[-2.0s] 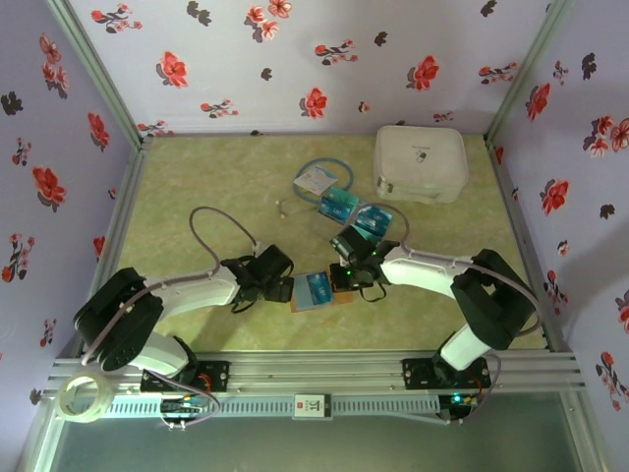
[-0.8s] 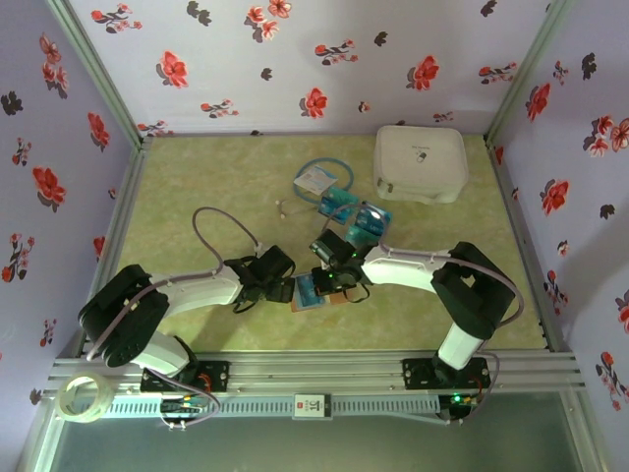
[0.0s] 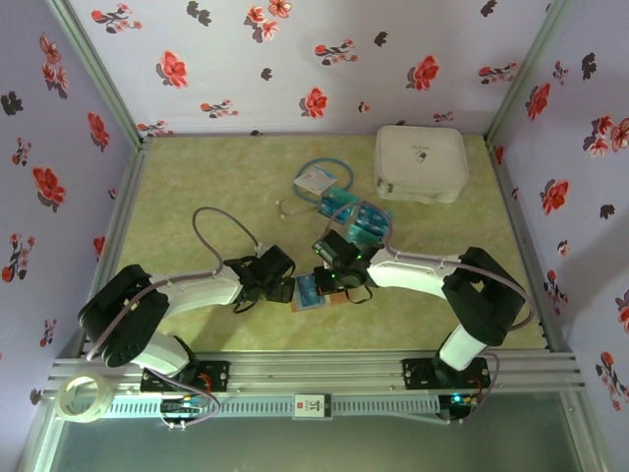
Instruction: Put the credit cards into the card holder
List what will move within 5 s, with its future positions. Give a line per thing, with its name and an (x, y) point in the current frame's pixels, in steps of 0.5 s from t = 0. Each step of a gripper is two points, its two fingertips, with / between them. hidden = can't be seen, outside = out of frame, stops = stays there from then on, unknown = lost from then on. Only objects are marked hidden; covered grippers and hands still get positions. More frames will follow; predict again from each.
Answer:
robot's left gripper: (252, 282)/(286, 287) (252, 282)/(286, 287) (252, 282)/(286, 287) (252, 282)/(285, 287) (252, 282)/(285, 287) (251, 282)/(285, 287) (251, 282)/(285, 287) (245, 274)/(279, 277) (261, 274)/(293, 274) (270, 284)/(301, 284) (274, 284)/(305, 283)
robot's right gripper: (322, 284)/(323, 284) (324, 288)/(325, 288) (321, 289)/(321, 289) (319, 289)/(320, 289) (318, 289)/(319, 289) (320, 283)/(320, 283) (318, 284)/(318, 284) (318, 262)/(334, 261) (348, 270)/(366, 271) (355, 276)/(357, 276) (351, 281)/(351, 281)

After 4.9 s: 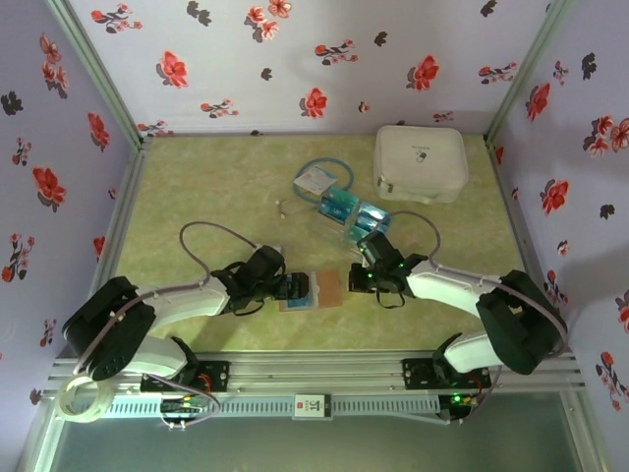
blue credit card: (297, 292) (297, 290) (298, 289) hidden hidden hidden hidden (310, 283) hidden hidden hidden
robot's left gripper: (274, 284)/(305, 283) (275, 283)/(306, 282) (286, 269)/(315, 269) (306, 264)/(334, 264) (309, 272)/(338, 274) (304, 265)/(334, 266) (286, 250)/(316, 246) (241, 247)/(270, 235) (253, 260)/(284, 254) (269, 265)/(300, 267) (270, 265)/(302, 268)
robot's right gripper: (353, 281)/(353, 281) (343, 280)/(344, 280) (339, 278)/(340, 278) (338, 264)/(348, 267) (359, 258)/(370, 262) (353, 261)/(363, 264) (321, 270)/(326, 270) (291, 279)/(291, 279) (313, 283)/(314, 283) stops

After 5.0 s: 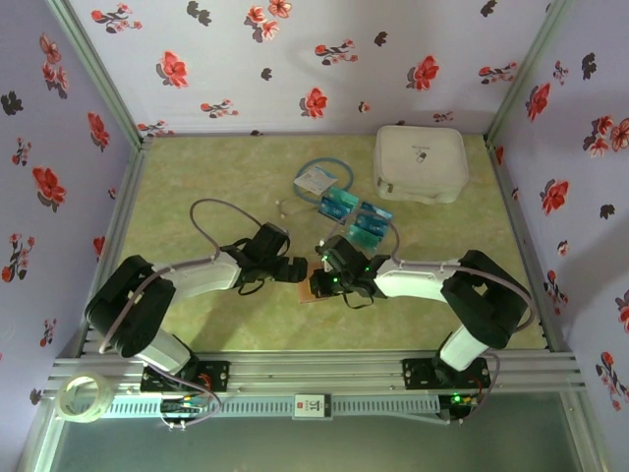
robot's right gripper: (313, 285)/(315, 285) (314, 263)/(346, 259) (332, 270)/(348, 267) (333, 269)/(342, 268) (335, 269)/(337, 269) (329, 269)/(329, 269) (315, 269)/(315, 269) (314, 271)/(314, 271) (318, 272)/(318, 272) (314, 274)/(314, 274) (312, 275)/(312, 275)

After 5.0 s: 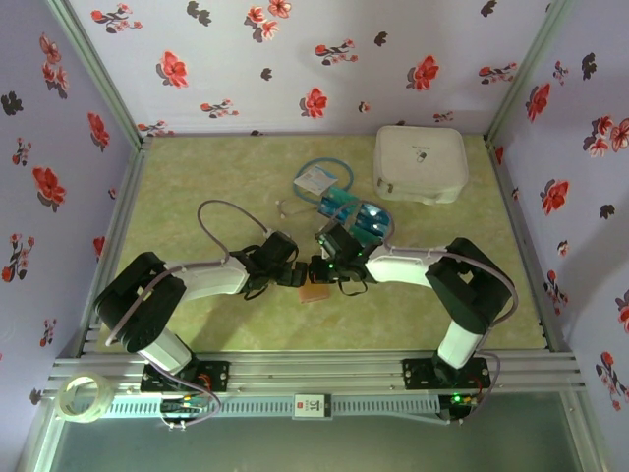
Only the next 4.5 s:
robot's left gripper: (266, 266)/(299, 270) (266, 265)/(299, 270) (266, 266)/(299, 270) (266, 266)/(299, 270) (254, 257)/(287, 259) (232, 211)/(266, 208) (165, 217)/(203, 209) (159, 235)/(193, 227) (173, 222)/(207, 218) (174, 219)/(208, 217)
robot's right gripper: (312, 275)/(312, 275) (312, 276)/(313, 276) (312, 279)/(312, 279) (311, 281)/(312, 281) (297, 278)/(317, 275) (322, 238)/(354, 238) (430, 198)/(465, 214) (442, 227)/(475, 239) (428, 218)/(460, 227) (426, 215)/(458, 222)

